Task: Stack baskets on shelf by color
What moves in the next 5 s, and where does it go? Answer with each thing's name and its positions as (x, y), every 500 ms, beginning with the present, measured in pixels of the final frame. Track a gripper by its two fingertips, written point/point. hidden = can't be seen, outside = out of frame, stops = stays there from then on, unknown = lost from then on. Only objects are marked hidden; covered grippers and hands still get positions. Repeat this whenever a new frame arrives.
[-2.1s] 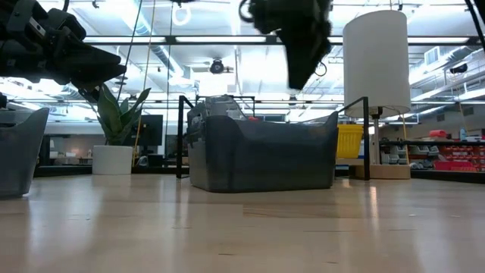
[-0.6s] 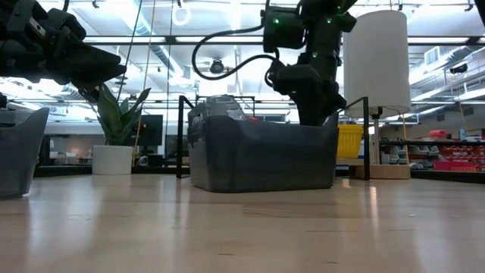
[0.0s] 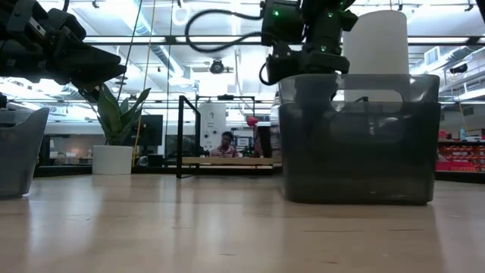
translucent grey plastic basket: (359, 153) (316, 127) (291, 141) (287, 146) (287, 146) (278, 147) (274, 147) (272, 146) (262, 149) (244, 152) (243, 152)
translucent grey plastic basket: (359, 127) (320, 93) (292, 104) (287, 108) (287, 108) (278, 111) (274, 112) (272, 112) (262, 117) (244, 125) (243, 126)
robot's right gripper: (305, 137)/(305, 138) (273, 117)/(273, 117) (275, 115)/(275, 117) (270, 90)/(271, 99) (359, 88)/(355, 95) (332, 137)/(334, 141) (315, 129)/(318, 135) (289, 67)/(291, 76) (228, 83)/(230, 86) (220, 132)/(223, 130) (234, 48)/(236, 52)

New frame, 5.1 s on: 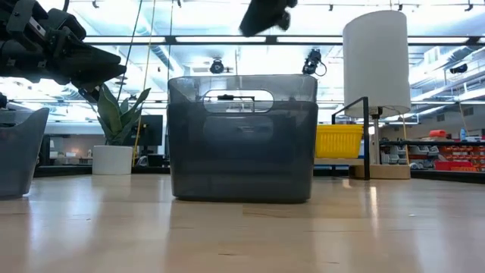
translucent grey plastic basket: (9, 154) (9, 154) (9, 154) (9, 154) (9, 154) (9, 154) (9, 154) (9, 154) (10, 154) (13, 155) (69, 111)
robot's left gripper: (126, 70)/(121, 62) (126, 70)/(121, 62) (126, 70)/(121, 62) (131, 45)/(127, 36) (115, 50)/(109, 36) (47, 63)/(35, 51) (37, 103)/(7, 92) (32, 111)/(8, 102) (23, 131)/outside (12, 155)/outside (48, 136)/(48, 136)
robot's right gripper: (239, 35)/(241, 40) (273, 42)/(274, 48) outside (324, 34)/(320, 41) outside outside (329, 15)/(329, 17) (360, 15)/(360, 15) (379, 37)/(378, 37) (399, 45)/(399, 45) (400, 46)/(398, 48)

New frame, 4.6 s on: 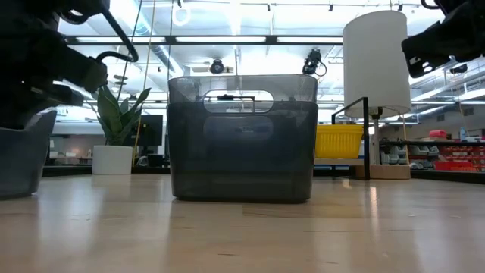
translucent grey plastic basket: (242, 152) (242, 152) (242, 152) (242, 152) (242, 152) (242, 152) (216, 151) (190, 150) (169, 149) stops
translucent grey plastic basket: (242, 126) (242, 126) (242, 126) (242, 126) (242, 126) (242, 126) (216, 124) (190, 123) (169, 121) stops
translucent grey plastic basket: (14, 155) (89, 94) (165, 33) (214, 9) (236, 13) (220, 32) (202, 54) (184, 76) (170, 94) stops
robot's left gripper: (4, 158)/outside (83, 107)/(83, 107) (170, 36)/(169, 36) (227, 38)/(227, 38) (241, 36)/(241, 36) (229, 64)/(229, 64) (220, 82)/(220, 81) (211, 95)/(210, 94) (214, 84)/(207, 76) (194, 29)/(179, 1) (186, 76)/(160, 48)
robot's right gripper: (400, 47)/(399, 48) (400, 46)/(398, 47) (400, 45)/(398, 47) (400, 45)/(398, 47) (399, 41)/(397, 43) (399, 38)/(397, 40) (398, 36)/(396, 38) (397, 32)/(395, 34) stops

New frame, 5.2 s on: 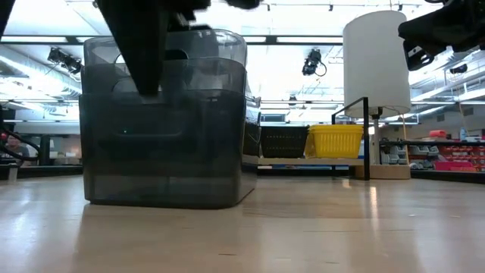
translucent grey plastic basket: (169, 149) (173, 143) (177, 136) (197, 83) (214, 96) (217, 103) (218, 115) (219, 127) (220, 135) stops
translucent grey plastic basket: (169, 121) (173, 117) (177, 113) (195, 64) (213, 82) (216, 91) (218, 104) (219, 117) (220, 126) stops
translucent grey plastic basket: (170, 94) (174, 91) (178, 89) (193, 46) (211, 69) (215, 80) (217, 94) (219, 107) (220, 116) stops
robot's left gripper: (176, 107)/(149, 93) (164, 137)/(151, 137) (163, 123)/(162, 123) (192, 68)/(192, 68) (212, 86)/(211, 86) (216, 98)/(216, 98) (219, 114)/(219, 114) (218, 123)/(218, 124) (220, 123)/(219, 124) (220, 122)/(217, 124) (229, 94)/(229, 95)

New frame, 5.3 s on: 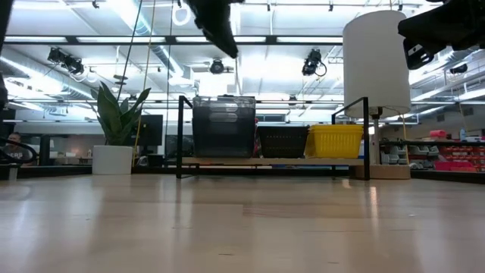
robot's left gripper: (235, 57)/(235, 54) (218, 58)/(217, 53) (181, 21)/(177, 14) (165, 21)/(159, 8) (136, 47)/(127, 36) (117, 74)/(105, 66) (115, 47)/(102, 33) stops
robot's right gripper: (397, 29)/(395, 31) (396, 28)/(395, 30) (396, 26)/(394, 28) (396, 24)/(394, 25) (396, 22)/(394, 24) (396, 22)/(394, 24) (396, 22)/(394, 24) (396, 21)/(394, 23) (397, 37)/(395, 39) stops

